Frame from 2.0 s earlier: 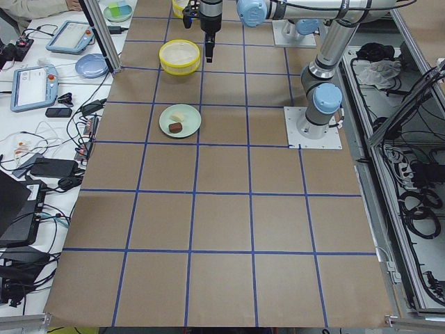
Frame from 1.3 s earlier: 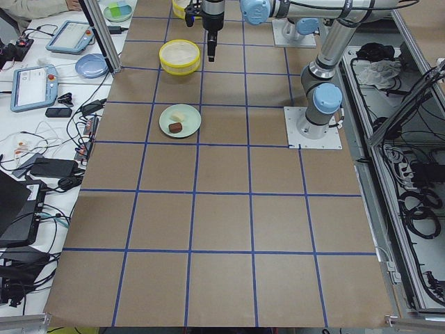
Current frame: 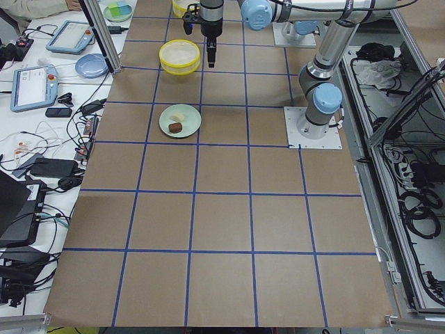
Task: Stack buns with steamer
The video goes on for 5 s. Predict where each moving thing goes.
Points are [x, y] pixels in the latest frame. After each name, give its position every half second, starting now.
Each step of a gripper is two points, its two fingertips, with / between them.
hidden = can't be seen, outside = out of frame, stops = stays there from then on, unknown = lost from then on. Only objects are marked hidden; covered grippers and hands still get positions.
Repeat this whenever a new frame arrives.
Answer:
white bun: [177, 117] [177, 117] [177, 117] [177, 117] [177, 117] [177, 117] [175, 116] [170, 102] [163, 79] [169, 63] [178, 57]
robot's left gripper: [209, 69]/[209, 54] [202, 74]/[202, 59] [196, 82]/[197, 67] [181, 93]/[184, 79] [170, 109]/[176, 95] [174, 121]/[180, 107] [176, 120]/[180, 111] [168, 110]/[169, 108] [160, 78]/[160, 77] [168, 60]/[168, 59] [177, 57]/[177, 56]
robot's right gripper: outside outside outside outside outside [192, 2]/outside [192, 1]/outside [192, 1]/[192, 0] outside outside outside

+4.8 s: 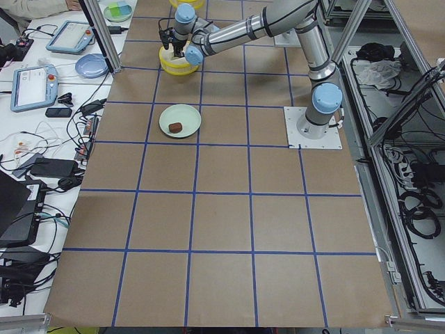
brown bun: [175, 127] [175, 127] [175, 127] [175, 127] [175, 127] [175, 127] [175, 127] [174, 127] [174, 126] [172, 123] [169, 120]
yellow steamer tier: [186, 0] [185, 0] [184, 1] [183, 4] [181, 13] [181, 27] [181, 41] [180, 44] stops
robot's left gripper: [175, 57]/[174, 56] [179, 59]/[176, 53] [181, 59]/[174, 45] [175, 60]/[170, 45] [164, 85]/[164, 69] [170, 117]/[171, 103] [181, 132]/[181, 118] [178, 131]/[178, 118] [178, 129]/[177, 124] [174, 126]/[174, 124] [172, 123]/[172, 121]
robot's right gripper: outside outside outside outside [186, 5]/[187, 4] [188, 26]/[188, 25] [188, 36]/[189, 35] [187, 37]/[187, 36] stops

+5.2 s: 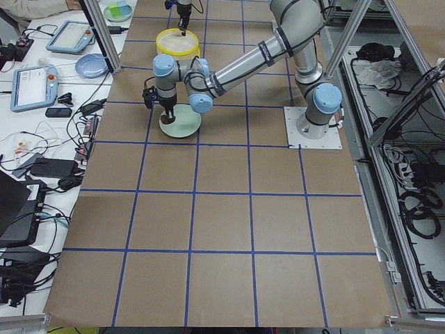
brown bun: [168, 119] [167, 117] [167, 115] [166, 102] [166, 85] [166, 66] [167, 41] [172, 36] [178, 37] [183, 37] [182, 38]
robot's left gripper: [171, 122]/[170, 120] [172, 122]/[171, 120] [171, 120]/[171, 118] [168, 104]/[168, 102] [168, 92]/[168, 90] [168, 71]/[167, 69] [168, 43]/[167, 40] [179, 35]/[178, 32] [182, 33]/[176, 22] [176, 33]/[169, 14] [166, 50]/[164, 31]
robot's right gripper: [185, 39]/[186, 39] [185, 38]/[185, 37] [186, 39]/[186, 38] [186, 39]/[186, 38] [187, 27]/[190, 20] [207, 1]/outside outside outside outside outside outside

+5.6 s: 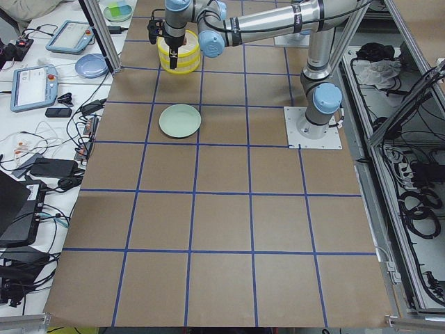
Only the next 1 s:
robot's left gripper: [174, 70]/[174, 53] [197, 68]/[197, 54] [206, 64]/[206, 49]

